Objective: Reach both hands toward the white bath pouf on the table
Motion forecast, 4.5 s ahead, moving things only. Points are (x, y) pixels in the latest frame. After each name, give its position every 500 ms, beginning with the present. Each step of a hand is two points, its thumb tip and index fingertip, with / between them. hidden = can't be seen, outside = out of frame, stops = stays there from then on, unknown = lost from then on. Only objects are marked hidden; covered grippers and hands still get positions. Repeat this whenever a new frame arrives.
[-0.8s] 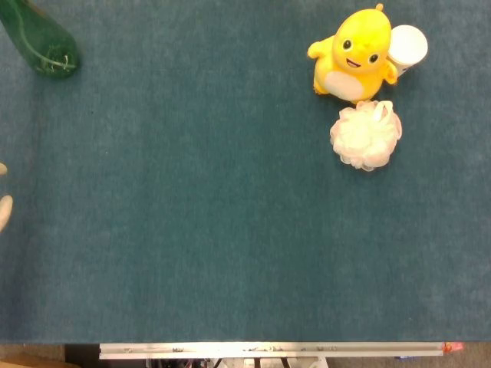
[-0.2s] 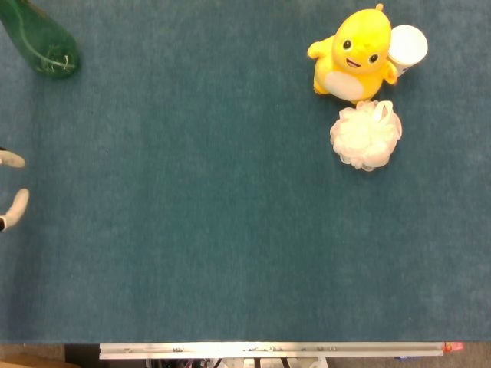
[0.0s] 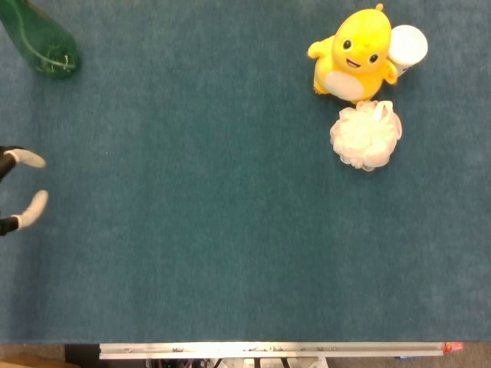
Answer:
left robot hand: (44, 192)/(44, 164) (108, 207)/(112, 169) (163, 208)/(169, 176) (200, 202)/(206, 180) (229, 205)/(234, 173) (239, 200)/(245, 159) (248, 194)/(251, 156) (249, 193)/(253, 156) (253, 195)/(256, 157) (254, 192)/(257, 157)
right robot hand: outside (443, 228)/(456, 164) (412, 229)/(418, 169) (385, 222)/(390, 168) (365, 215)/(372, 162) (348, 204)/(355, 156) (323, 206)/(330, 156) (316, 208)/(322, 158) (321, 207)/(327, 158) (313, 206)/(317, 159)

